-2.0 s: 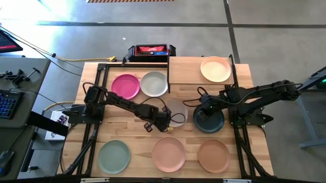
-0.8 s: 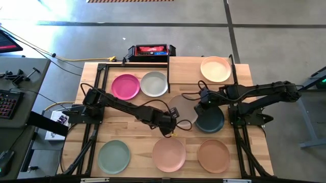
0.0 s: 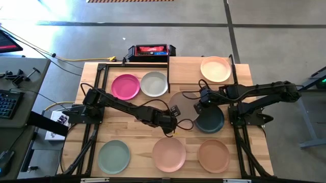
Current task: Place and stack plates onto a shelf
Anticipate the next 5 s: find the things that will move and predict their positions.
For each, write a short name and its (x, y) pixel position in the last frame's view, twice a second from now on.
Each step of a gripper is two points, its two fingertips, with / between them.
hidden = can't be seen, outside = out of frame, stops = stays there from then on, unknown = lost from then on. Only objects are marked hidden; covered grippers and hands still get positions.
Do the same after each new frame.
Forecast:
beige plate: (184, 107) (184, 105) (184, 103) (190, 92) (197, 78) (213, 68) (219, 60) (211, 66) (208, 59) (213, 62) (217, 64)
robot's left gripper: (172, 113)/(172, 113) (172, 110)/(172, 111) (172, 106)/(170, 110) (166, 98)/(165, 102) (154, 82)/(155, 86) (144, 76)/(145, 80) (143, 76)/(144, 80) (140, 77)/(141, 81) stops
robot's right gripper: (197, 105)/(198, 104) (198, 103)/(198, 103) (198, 101)/(198, 101) (200, 93)/(200, 93) (210, 80)/(210, 80) (229, 72)/(229, 72) (230, 69)/(230, 69) (224, 73)/(224, 73) (219, 67)/(219, 67) (222, 71)/(222, 71) (224, 75)/(224, 75)

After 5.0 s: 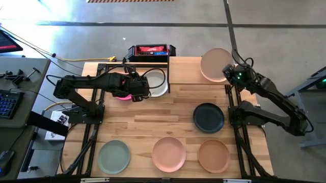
beige plate: (217, 64) (215, 65) (214, 68) (212, 69) stops
robot's left gripper: (140, 77)/(141, 81) (140, 77)/(141, 81) (140, 77)/(141, 81) (140, 79)/(141, 83) (140, 79)/(141, 83) (140, 79)/(141, 83) (140, 79)/(141, 83) (140, 79)/(141, 83) (140, 79)/(141, 83) (142, 85)/(142, 90) (137, 94)/(138, 98)
robot's right gripper: (224, 75)/(224, 75) (223, 75)/(224, 76) (222, 75)/(224, 77) (220, 76)/(222, 78) (222, 74)/(223, 76) (222, 77)/(224, 78) (220, 79)/(222, 80) (219, 81)/(221, 83) (219, 82)/(222, 83) (211, 95)/(213, 96) (210, 103)/(212, 103)

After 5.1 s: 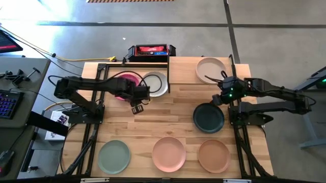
sage green plate: (114, 157) (114, 157) (114, 157) (114, 157) (114, 157) (114, 157) (115, 157) (122, 153) (135, 141) (152, 125) (169, 110)
robot's left gripper: (136, 97)/(138, 101) (125, 116)/(126, 120) (124, 132)/(123, 136) (123, 140)/(122, 144) (122, 141)/(121, 145) (121, 142)/(120, 145) (121, 143)/(121, 143) (124, 139)/(124, 139) (132, 123)/(132, 123) (148, 108)/(148, 108) (157, 100)/(157, 100)
robot's right gripper: (210, 103)/(212, 103) (210, 103)/(212, 102) (210, 102)/(212, 101) (211, 101)/(212, 100) (211, 101)/(212, 100) (211, 101)/(212, 100) (211, 101)/(212, 100) (211, 101)/(212, 100) (211, 101)/(212, 100) (203, 96)/(204, 95) (193, 91)/(194, 89)

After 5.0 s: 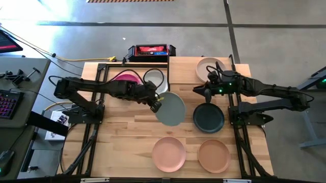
sage green plate: (170, 109) (167, 107) (164, 105) (161, 104) (163, 100) (168, 100) (172, 99) (173, 100) (173, 100) (180, 93) (189, 84)
robot's left gripper: (157, 99)/(157, 99) (156, 94)/(156, 94) (150, 95)/(150, 95) (146, 97)/(146, 97) (149, 94)/(149, 94) (155, 94)/(155, 94) (159, 93)/(159, 93) (159, 95)/(159, 95) (159, 97)/(161, 98) (158, 94)/(160, 96) (154, 91)/(156, 93)
robot's right gripper: (193, 90)/(194, 89) (191, 89)/(192, 87) (185, 97)/(186, 95) (182, 100)/(185, 98) (180, 100)/(182, 98) (182, 98)/(185, 96) (183, 97)/(184, 96) (184, 97)/(184, 97) (184, 97)/(184, 97) (187, 98)/(187, 98) (195, 92)/(196, 92)

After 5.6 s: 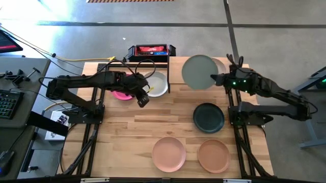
sage green plate: (200, 72) (208, 67) (215, 65) (219, 67) (217, 66) (213, 67) (210, 69) stops
robot's left gripper: (146, 92)/(147, 95) (135, 86)/(137, 89) (128, 82)/(130, 85) (126, 79)/(127, 82) stops
robot's right gripper: (211, 76)/(212, 76) (219, 71)/(220, 71) (224, 72)/(224, 72) (227, 76)/(228, 76) (225, 74)/(226, 74) (219, 74)/(220, 74) (219, 74)/(221, 76) (217, 75)/(220, 78) (218, 79)/(220, 82) (218, 80)/(221, 84) (218, 82)/(221, 85)

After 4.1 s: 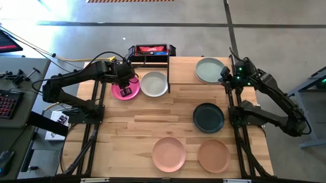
robot's left gripper: (126, 79)/(128, 82) (127, 79)/(128, 82) (127, 79)/(128, 82) (127, 79)/(128, 82) (128, 79)/(129, 82) (128, 79)/(129, 81) (128, 78)/(130, 81) (129, 79)/(130, 82) (131, 87)/(133, 90) (132, 92)/(134, 94) (133, 97)/(135, 99)
robot's right gripper: (218, 80)/(221, 84) (218, 81)/(221, 84) (218, 82)/(221, 85) (208, 83)/(211, 86) (195, 81)/(198, 83) (197, 79)/(200, 81) (201, 77)/(204, 79) (199, 81)/(202, 82) (193, 105)/(196, 105) (197, 121)/(198, 119) (200, 136)/(199, 131)

